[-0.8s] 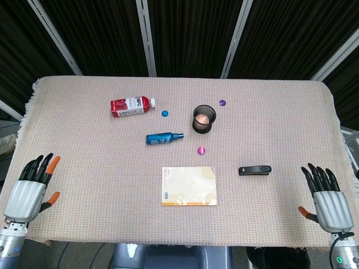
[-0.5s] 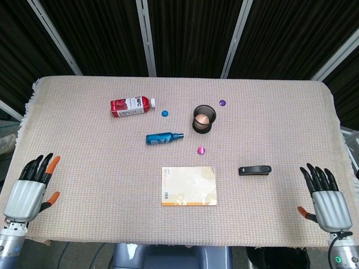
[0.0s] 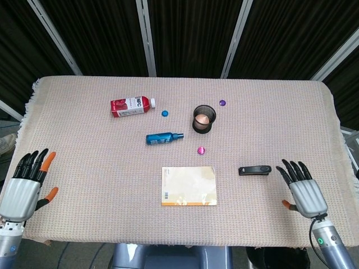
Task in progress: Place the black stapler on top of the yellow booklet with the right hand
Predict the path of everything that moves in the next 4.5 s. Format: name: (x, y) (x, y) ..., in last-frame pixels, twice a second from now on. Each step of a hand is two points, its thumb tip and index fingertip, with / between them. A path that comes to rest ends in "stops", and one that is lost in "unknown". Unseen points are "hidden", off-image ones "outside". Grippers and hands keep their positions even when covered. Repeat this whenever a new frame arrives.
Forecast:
black stapler: (255, 170) (255, 170) (255, 171) (256, 171) (255, 173) (245, 181) (220, 189) (199, 191) (196, 188) (196, 188)
left robot hand: (57, 188)/(54, 152) (58, 184)/(57, 148) (59, 182)/(59, 146) (60, 182)/(60, 147) (62, 182)/(62, 147) (66, 177)/(69, 142) (66, 171)/(67, 136) (62, 169)/(62, 133) stops
right robot hand: (283, 201)/(277, 167) (268, 189)/(261, 164) (258, 179)/(252, 163) (256, 176)/(253, 165) (256, 177)/(253, 167) (247, 186)/(243, 175) (221, 194)/(217, 183) (200, 196)/(195, 185) (196, 193)/(190, 182) (203, 192)/(193, 163)

